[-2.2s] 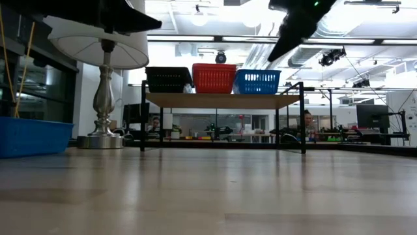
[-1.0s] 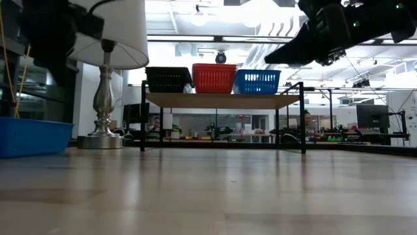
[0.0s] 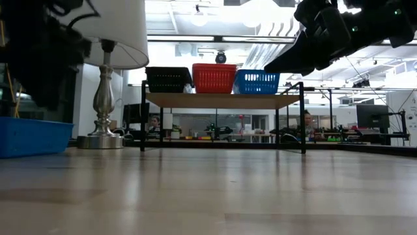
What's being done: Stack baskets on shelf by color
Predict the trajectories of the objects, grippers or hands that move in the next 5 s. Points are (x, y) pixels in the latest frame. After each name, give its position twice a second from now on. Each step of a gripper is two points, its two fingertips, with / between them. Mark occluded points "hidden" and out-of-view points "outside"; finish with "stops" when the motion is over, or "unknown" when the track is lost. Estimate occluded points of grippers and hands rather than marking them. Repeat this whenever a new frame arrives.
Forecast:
blue plastic basket: (31, 137) (33, 137) (44, 136) (66, 102) (111, 28) (181, 5) (240, 25) (250, 46) (258, 48) (262, 77) (262, 77)
robot's left gripper: (43, 107)/(52, 110) (41, 128)/(51, 132) (55, 136)/(61, 139) (84, 116)/(84, 116) outside outside (229, 37)/(229, 37) (234, 60)/(234, 60) (241, 55)/(239, 57) (244, 53)/(236, 61) (236, 28)/(232, 37)

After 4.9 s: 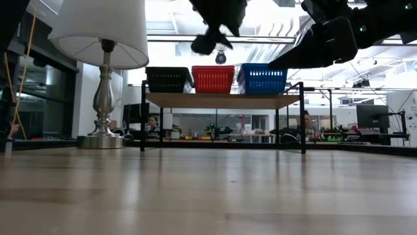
robot's left gripper: (238, 36)/(232, 45) (209, 16)/(206, 19) outside outside outside outside outside outside outside outside outside

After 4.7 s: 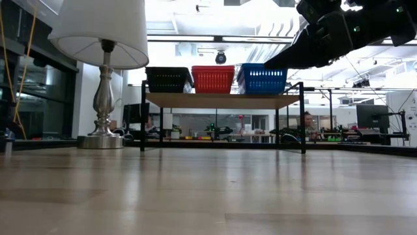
blue plastic basket: hidden hidden hidden hidden hidden (256, 16) (264, 28) (260, 43) (260, 42) (264, 52) (259, 65)
robot's left gripper: outside outside outside (5, 27)/(4, 27) outside (243, 18)/(243, 18) (242, 47)/(242, 47) (242, 54)/(242, 54) (242, 54)/(242, 54) (243, 49)/(246, 47) (234, 37)/(245, 31)

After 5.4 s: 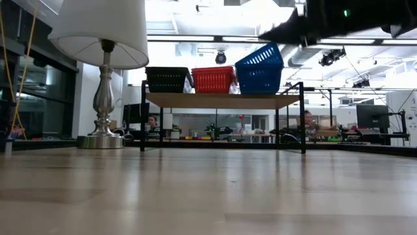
blue plastic basket: (259, 66) (259, 65) (259, 65) (259, 65) (257, 69) (255, 74) (255, 75) (256, 75) stops
robot's left gripper: outside outside outside outside outside outside outside outside outside outside (137, 26)/(137, 26)
robot's right gripper: (260, 39)/(260, 39) (274, 5)/(274, 5) (261, 19)/(261, 19) (261, 35)/(261, 35) (267, 54)/(267, 54) (263, 41)/(263, 41) (258, 61)/(258, 61) (261, 68)/(261, 68) (263, 70)/(263, 70) (267, 68)/(267, 68) (290, 65)/(290, 65)

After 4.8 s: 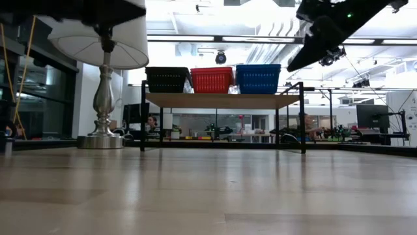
robot's left gripper: (145, 11)/(145, 11) (128, 51)/(128, 51) (120, 60)/(120, 60) (108, 54)/(108, 54) (109, 52)/(109, 52) (109, 53)/(109, 53) (109, 51)/(109, 51) (92, 42)/(92, 42) (98, 45)/(98, 45) stops
robot's right gripper: (286, 70)/(286, 70) (290, 63)/(290, 63) (295, 57)/(295, 57) (314, 64)/(314, 64) (329, 39)/(329, 39) (327, 54)/(327, 54) stops

